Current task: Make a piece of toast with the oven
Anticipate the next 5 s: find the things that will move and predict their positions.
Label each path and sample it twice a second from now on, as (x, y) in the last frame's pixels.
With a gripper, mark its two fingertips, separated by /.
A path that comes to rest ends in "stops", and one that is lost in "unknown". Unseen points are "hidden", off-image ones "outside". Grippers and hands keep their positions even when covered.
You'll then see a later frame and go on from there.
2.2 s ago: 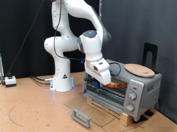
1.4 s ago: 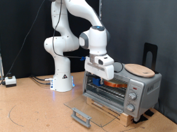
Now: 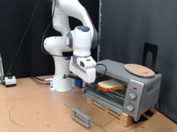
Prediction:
black spatula with blue grip block: (82, 82) (84, 80) (82, 70) (81, 63) (92, 58) (100, 56) (105, 57) (108, 60) stops
gripper: (83, 86)/(79, 83) (84, 84)/(81, 82) (83, 72)/(80, 71) (82, 66)/(78, 65) (93, 60)/(88, 59) (102, 58)/(97, 57) (108, 58)/(103, 57) (112, 61)/(105, 59) (116, 54)/(106, 53) (114, 47)/(104, 47) (105, 48)/(96, 48)

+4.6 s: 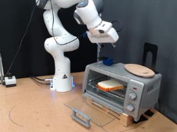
gripper: (113, 47)/(103, 47) (102, 49)/(94, 49) (87, 52)/(80, 51) (81, 54)/(75, 53) (76, 61)/(77, 54) (72, 64)/(75, 53) (63, 72)/(69, 59) (53, 82)/(60, 68) (48, 87)/(56, 72) (49, 95)/(56, 80) (49, 103)/(56, 88)

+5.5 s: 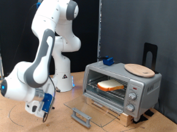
glass oven door with gray handle: (92, 110) (92, 110) (93, 105) (94, 100) (97, 93) (105, 87) stops
gripper: (54, 107)/(59, 92) (66, 110)/(70, 96) (71, 98)/(72, 84) (73, 90)/(74, 76) (78, 83)/(77, 69) (83, 76)/(83, 63) (81, 79)/(83, 66) (71, 83)/(75, 70) (78, 84)/(81, 70) (81, 90)/(85, 75) (86, 91)/(89, 75)

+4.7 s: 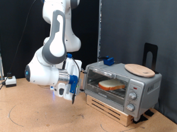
gripper: (83, 89)/(86, 74) (88, 95)/(92, 79) (96, 93)/(97, 76) (103, 103)/(105, 86) (110, 116)/(113, 99) (121, 122)/(123, 106) (127, 119)/(129, 103) (129, 119)/(131, 103) (130, 114)/(131, 106) (131, 110)/(131, 108) (131, 109)/(130, 107)

